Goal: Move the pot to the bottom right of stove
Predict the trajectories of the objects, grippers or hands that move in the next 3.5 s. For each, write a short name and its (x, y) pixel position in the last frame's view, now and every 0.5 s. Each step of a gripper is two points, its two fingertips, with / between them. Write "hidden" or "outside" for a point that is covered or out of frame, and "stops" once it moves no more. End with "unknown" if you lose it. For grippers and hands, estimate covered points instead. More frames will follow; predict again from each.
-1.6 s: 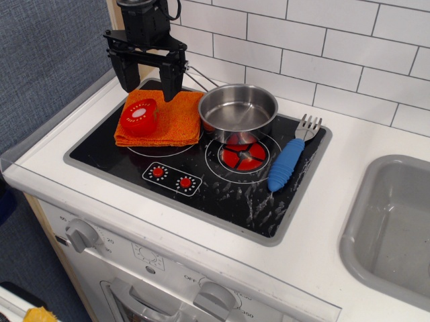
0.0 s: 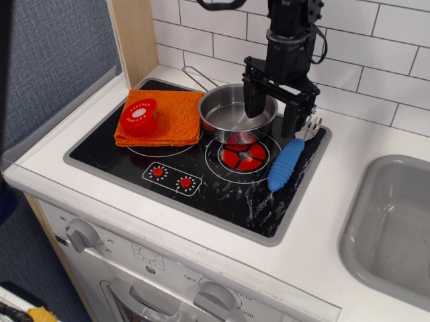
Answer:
small steel pot: (237, 113) (236, 112) (230, 109) (220, 101) (218, 171) (224, 188) (230, 191) (232, 193)
black robot gripper: (253, 117)/(288, 137) (254, 127)/(276, 140) (254, 124)/(264, 131) (255, 119)/(267, 119) (251, 187)/(266, 196) (261, 210)/(274, 217) (258, 211)/(286, 218) (244, 207)/(300, 214)

